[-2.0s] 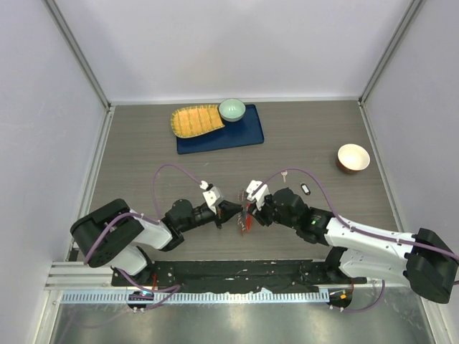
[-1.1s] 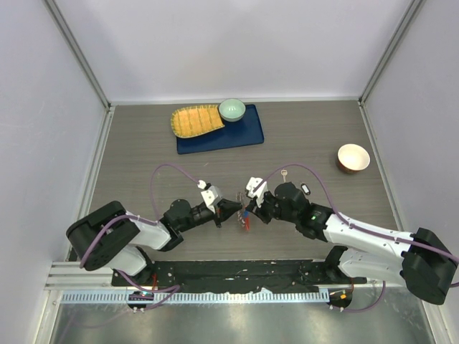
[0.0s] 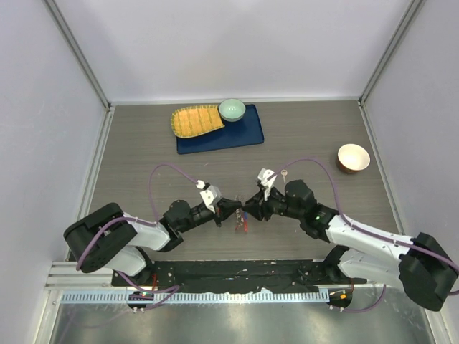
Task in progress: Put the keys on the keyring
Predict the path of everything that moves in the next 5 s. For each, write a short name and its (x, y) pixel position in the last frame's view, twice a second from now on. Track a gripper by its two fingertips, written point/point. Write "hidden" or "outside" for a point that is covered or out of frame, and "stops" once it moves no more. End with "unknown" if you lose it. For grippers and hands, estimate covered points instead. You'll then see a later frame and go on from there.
robot's left gripper: (242, 203)/(242, 204) (243, 205)/(243, 205) (242, 206)/(243, 206) (242, 207)/(242, 207) (242, 206)/(242, 206) (242, 206)/(242, 206) (241, 205)/(241, 205) (233, 199)/(237, 207) (225, 205)/(229, 213) (237, 209)/(240, 215) (243, 211)/(244, 215)
robot's right gripper: (243, 207)/(246, 202) (248, 201)/(250, 196) (245, 206)/(246, 201) (244, 209)/(246, 204) (244, 212)/(245, 207) (241, 211)/(241, 206) (241, 209)/(241, 209) (239, 205)/(239, 205) (248, 208)/(248, 208) (246, 212)/(246, 212) (247, 213)/(247, 213)

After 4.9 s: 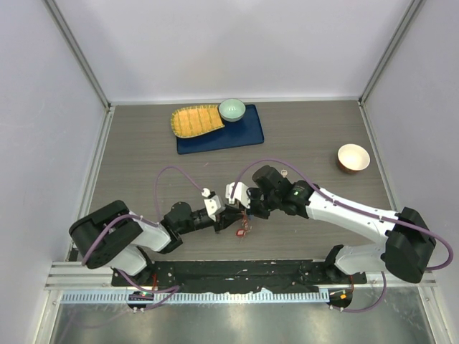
robot's left gripper: (242, 211)/(244, 215) (245, 213)/(245, 213) (241, 210)/(241, 210) (240, 209)/(240, 209) (240, 209)/(240, 209) (240, 209)/(240, 209) (238, 206)/(242, 213) (235, 195)/(241, 206) (242, 199)/(246, 207) (246, 197)/(249, 201) (246, 204)/(248, 207)
robot's right gripper: (246, 213)/(246, 213) (247, 213)/(247, 213) (247, 210)/(250, 201) (249, 213)/(253, 207) (243, 212)/(246, 207) (243, 211)/(243, 211) (245, 210)/(245, 210) stops

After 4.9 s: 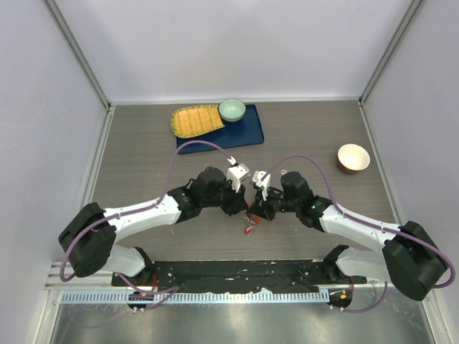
red-handled metal keyring holder: (248, 210) (249, 211) (251, 211) (252, 212) (254, 215) (255, 223) (256, 225) (257, 226) (257, 227) (257, 226) (254, 217)
key with red tag: (249, 230) (249, 230) (250, 230) (250, 234) (246, 243) (243, 231) (241, 232) (242, 233) (242, 233) (244, 233) (246, 232)
robot's left gripper: (245, 204)/(248, 206) (247, 206)/(249, 208) (246, 207)/(248, 209) (248, 208)/(248, 208) (244, 208)/(244, 208) (240, 204)/(244, 207) (248, 205)/(250, 215) (251, 209)/(251, 221) (251, 213)/(251, 221) (251, 217)/(251, 217) (248, 212)/(248, 212)

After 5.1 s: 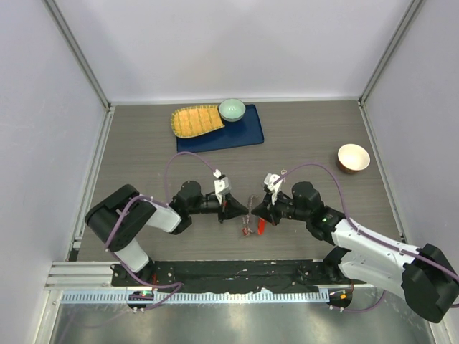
red-handled metal keyring holder: (254, 216) (249, 211) (245, 206) stops
key with red tag: (246, 232) (247, 229) (244, 229) (243, 229) (241, 229) (240, 230) (236, 229) (247, 228) stops
robot's left gripper: (248, 210)/(248, 210) (244, 203)/(244, 203) (241, 202)/(241, 202) (240, 204)/(240, 204) (239, 203)/(239, 203) (240, 203)/(240, 203) (241, 204)/(241, 204) (241, 206)/(241, 206) stops
robot's right gripper: (253, 211)/(253, 211) (251, 208)/(251, 208) (251, 208)/(253, 205) (250, 208)/(252, 204) (249, 210)/(249, 210) (245, 211)/(245, 211) (241, 213)/(241, 213) (245, 211)/(249, 205) (246, 207)/(250, 201) (242, 211)/(243, 207) (242, 212)/(242, 212)

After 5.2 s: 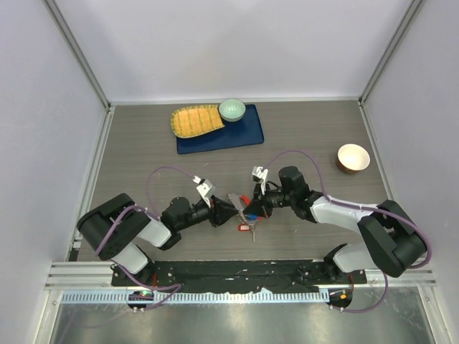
key with blue tag: (252, 216) (252, 215) (251, 217) (250, 219) (250, 219) (249, 216) (247, 210) (245, 205) (243, 202) (243, 205) (246, 212)
key with red tag: (246, 229) (247, 228) (247, 229) (248, 230) (249, 230) (249, 229) (250, 222) (252, 220) (252, 220) (249, 223) (246, 226)
robot's left gripper: (234, 206)/(238, 210) (235, 193)/(241, 206) (238, 206)/(241, 219) (239, 213)/(241, 219) (242, 213)/(242, 215) (242, 214)/(242, 214) (237, 208)/(237, 208) (238, 204)/(238, 204) (238, 202)/(238, 203) (240, 205)/(240, 205) (242, 206)/(242, 206)
robot's right gripper: (244, 211)/(244, 211) (244, 209)/(244, 209) (243, 212)/(243, 212) (243, 214)/(243, 214) (243, 214)/(243, 214) (244, 213)/(244, 212) (245, 207)/(248, 200) (243, 207)/(246, 200) (244, 204)/(244, 204) (243, 210)/(243, 210) (240, 212)/(240, 212)

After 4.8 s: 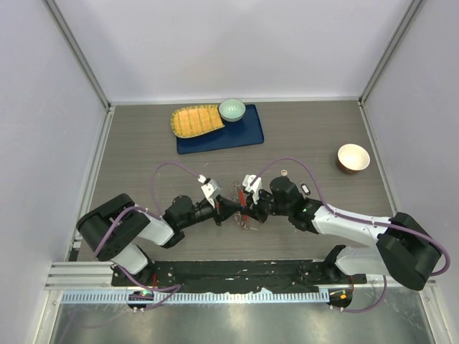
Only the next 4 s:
red-handled metal keyring holder: (240, 204) (242, 207) (241, 205) (242, 201) (241, 176) (232, 186) stops
key with blue tag: (245, 209) (248, 219) (246, 213) (245, 204) hidden (235, 186) stops
key with red tag: (247, 226) (245, 226) (241, 226) (241, 224) (251, 179) (252, 205) stops
robot's left gripper: (242, 206)/(242, 206) (241, 206)/(241, 206) (238, 205)/(238, 205) (237, 198)/(237, 198) (239, 169)/(239, 169) (222, 186)/(228, 190) (186, 178)/(210, 177) (152, 174)/(173, 163) (119, 167)/(145, 155)
robot's right gripper: (241, 212)/(241, 212) (240, 213)/(240, 212) (248, 204)/(254, 195) (249, 203)/(257, 194) (255, 193)/(265, 184) (257, 193)/(268, 184) (248, 185)/(265, 175) (287, 142)/(306, 149) (343, 138)/(368, 148)

